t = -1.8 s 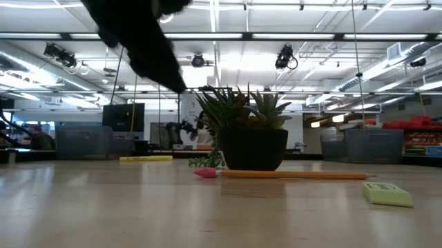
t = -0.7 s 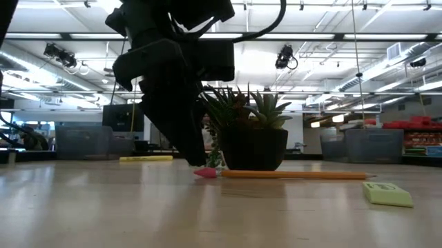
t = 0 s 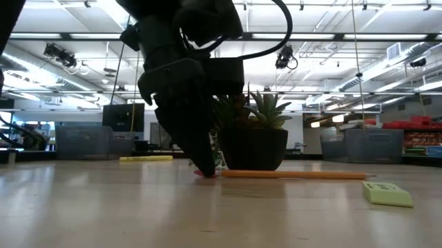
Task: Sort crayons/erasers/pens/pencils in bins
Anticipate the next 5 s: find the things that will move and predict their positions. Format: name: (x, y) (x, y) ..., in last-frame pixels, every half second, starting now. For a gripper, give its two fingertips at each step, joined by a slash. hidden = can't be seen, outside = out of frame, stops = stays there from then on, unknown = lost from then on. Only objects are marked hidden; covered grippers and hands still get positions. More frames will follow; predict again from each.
orange pencil with pink eraser cap: (284, 174) (261, 167) (235, 48) (179, 59) (133, 94) (120, 106) (106, 118) (97, 142) (95, 147) stops
robot's left gripper: (200, 185)/(198, 185) (182, 159)/(182, 158) (215, 11)/(214, 8) (151, 57)/(152, 56) (93, 95)/(95, 95) (77, 109)/(79, 109) (73, 110)/(76, 110) (71, 110)/(80, 111) (88, 109)/(98, 106) (141, 107)/(147, 102) (136, 138)/(141, 137)

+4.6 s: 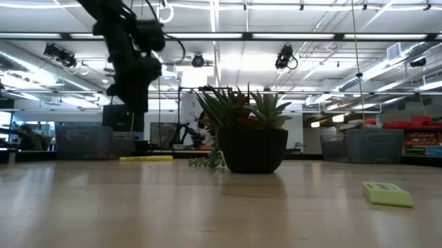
yellow marker pen: (146, 158) (146, 158) (146, 158) (147, 158) (148, 158) (167, 117) (144, 59) (68, 31) (8, 8) hidden hidden
robot's left gripper: (140, 115)/(146, 111) (133, 141)/(138, 140) (132, 150)/(137, 150) (133, 161)/(138, 162) (136, 163)/(137, 163) (156, 122)/(157, 121) (134, 62)/(135, 61) (31, 11)/(32, 10) outside outside outside

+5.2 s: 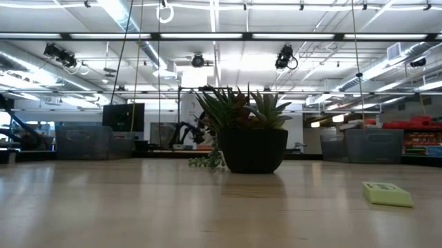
yellow-green eraser: (387, 194) (387, 194) (387, 194) (387, 194) (387, 194) (387, 194) (387, 194) (389, 195) (389, 195) (394, 194) (383, 145)
robot's right gripper: outside outside outside (325, 15)/(338, 27) (328, 41)/(386, 62) (352, 105)/(424, 115) (357, 135)/(433, 144) (359, 194)/outside (344, 189)/(390, 192) (363, 186)/(377, 187) (364, 139)/(379, 141)

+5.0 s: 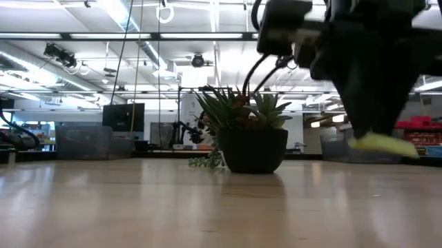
yellow-green eraser: (383, 145) (378, 70) (358, 129) (346, 164) (346, 164) (346, 164) (346, 164) (346, 164) (346, 164) (346, 164) (342, 149)
robot's right gripper: (364, 139)/(379, 141) (370, 67)/(379, 68) (338, 74)/(343, 74) (332, 96)/(345, 96) (354, 130)/(360, 131) (353, 142)/(347, 142) (356, 157)/(346, 153) (361, 164)/(351, 158) (359, 168)/(350, 161) (355, 169)/(348, 162) (348, 167)/(348, 166)

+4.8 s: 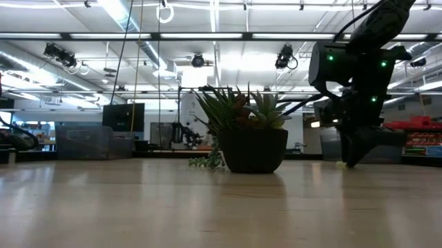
yellow-green eraser: (345, 165) (337, 124) (334, 93) (350, 97) (355, 99) (357, 104) (372, 134) (382, 153) (382, 155) stops
robot's right gripper: (351, 169)/(346, 164) (341, 144)/(341, 144) (331, 81)/(331, 81) (347, 91)/(347, 91) (352, 92)/(352, 92) (351, 92)/(351, 92) (351, 93)/(353, 92) (349, 92)/(357, 94) (367, 57)/(369, 69) outside outside

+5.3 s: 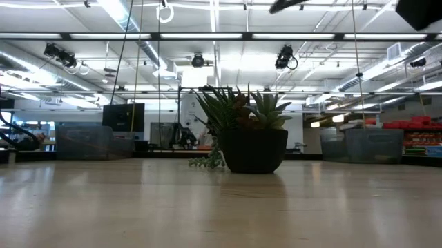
robot's right gripper: outside outside outside outside (344, 17)/(344, 18) (320, 6)/(320, 7) outside outside outside outside outside

